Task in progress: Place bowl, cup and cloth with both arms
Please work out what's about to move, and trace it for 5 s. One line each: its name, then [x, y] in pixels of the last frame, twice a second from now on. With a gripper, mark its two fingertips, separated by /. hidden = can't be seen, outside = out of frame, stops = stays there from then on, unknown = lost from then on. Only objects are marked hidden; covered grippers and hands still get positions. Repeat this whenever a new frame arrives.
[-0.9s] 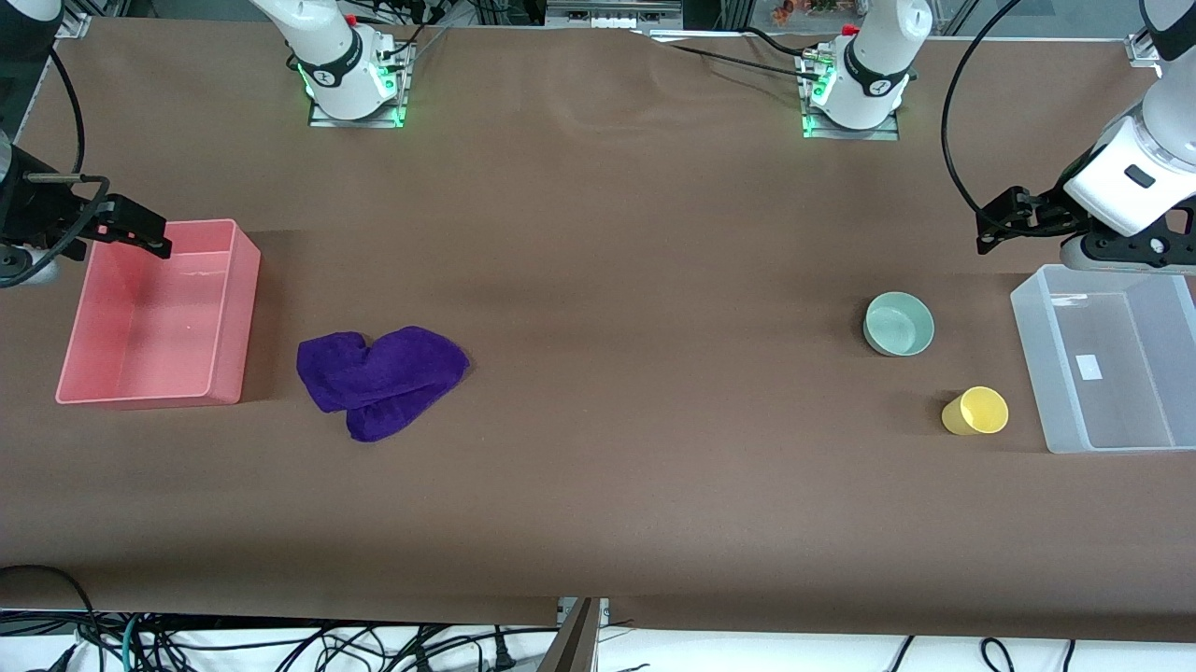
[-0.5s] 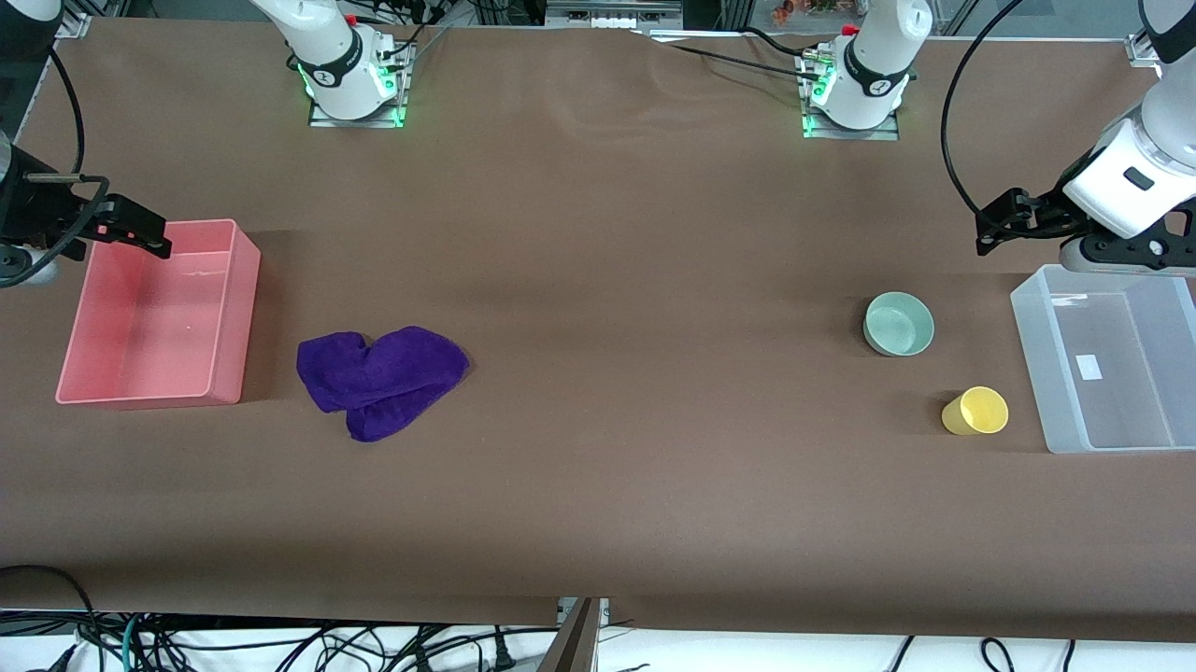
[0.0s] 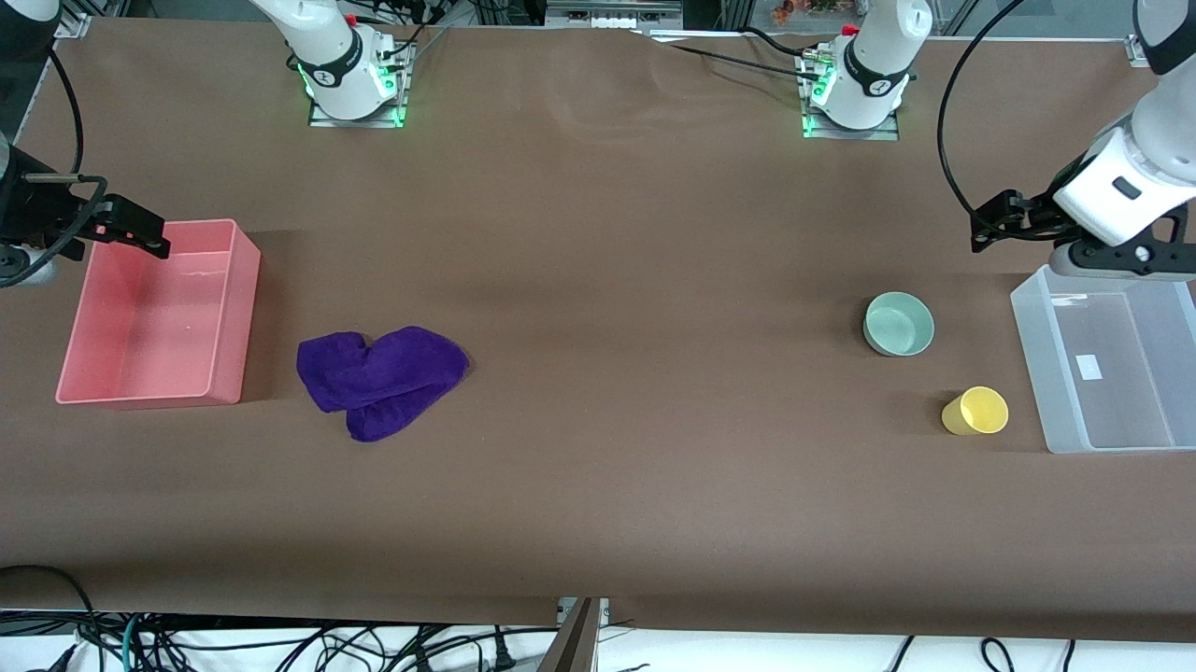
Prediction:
purple cloth: [381, 379] [381, 379] [381, 379] [381, 379] [381, 379] [366, 374] [326, 361] [263, 336] [154, 284] [169, 272] [184, 279]
pale green bowl: [899, 325] [899, 325] [899, 325] [899, 324] [899, 322] [944, 319] [1053, 322] [1122, 332] [1112, 353] stops
robot's left gripper: [976, 245]/[1051, 249] [978, 267]/[1044, 265] [931, 321]/[984, 318] [915, 321]/[948, 320] [909, 321]/[911, 321] [959, 305]/[960, 305] [1120, 300]/[1122, 300] [1146, 346]/[1148, 347] [1139, 354]/[1172, 360] [1104, 374]/[1169, 401] [993, 395]/[1033, 415]
robot's right gripper: [85, 253]/[163, 251] [85, 253]/[163, 251] [138, 281]/[209, 278] [257, 342]/[314, 335] [325, 351]/[373, 344] [347, 356]/[375, 351] [336, 357]/[340, 357] [194, 278]/[199, 277] [61, 235]/[65, 234] [110, 230]/[120, 227] [52, 264]/[107, 247]

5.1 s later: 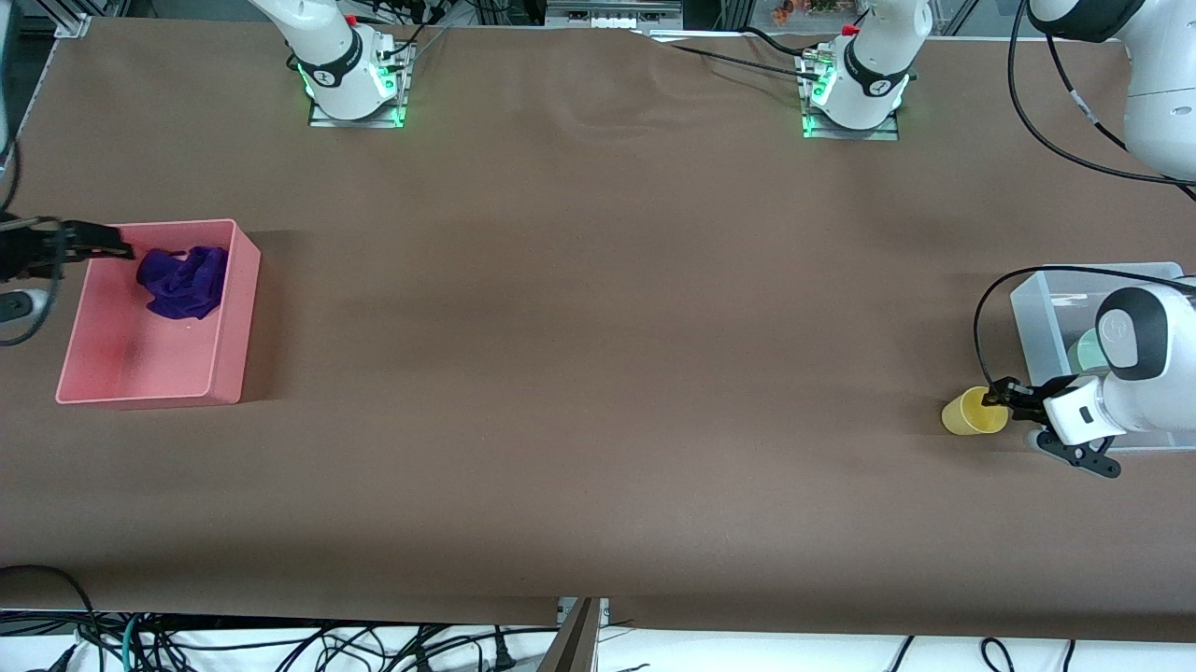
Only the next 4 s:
yellow cup: [975, 411] [972, 405] [1029, 378] [1086, 351] [1128, 333] [1116, 345] stops
robot's left gripper: [984, 399]/[1015, 412] [999, 408]/[1000, 409] [1049, 375]/[1050, 375] [1174, 323]/[1175, 324] [1155, 338]/[1157, 339] [1149, 334]/[1192, 351] [1107, 301]/[1170, 332] [1041, 279]/[1104, 311] [991, 251]/[1063, 264]
robot's right gripper: [64, 270]/[130, 253] [80, 257]/[158, 242] [78, 247]/[160, 243] [93, 244]/[172, 242] [92, 245]/[171, 242] [90, 245]/[169, 242] stops

